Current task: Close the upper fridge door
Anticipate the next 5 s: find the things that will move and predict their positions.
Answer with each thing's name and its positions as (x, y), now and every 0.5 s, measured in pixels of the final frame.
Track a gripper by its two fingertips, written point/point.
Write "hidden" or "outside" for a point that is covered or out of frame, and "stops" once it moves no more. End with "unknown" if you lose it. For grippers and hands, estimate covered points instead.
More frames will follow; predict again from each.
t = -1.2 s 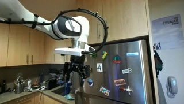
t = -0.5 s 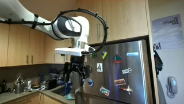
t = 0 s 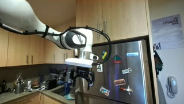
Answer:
gripper: (88, 89)/(75, 86) (95, 92)/(82, 91) (96, 88)/(85, 88) (94, 87)/(83, 86) (91, 85)/(81, 85) (91, 85)/(81, 85) (91, 85)/(81, 85) (87, 85)/(78, 85) (84, 86)/(76, 86) (86, 87)/(78, 86) (86, 87)/(78, 87)

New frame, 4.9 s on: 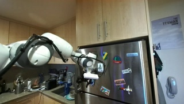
gripper: (86, 87)/(78, 87) (86, 87)/(78, 87) (86, 87)/(78, 87) (80, 87)/(72, 84) (76, 84)/(68, 80) (72, 83)/(65, 79) (71, 85)/(64, 80) (62, 85)/(56, 80) (52, 81)/(48, 78) (50, 78)/(46, 79) (52, 76)/(48, 79)

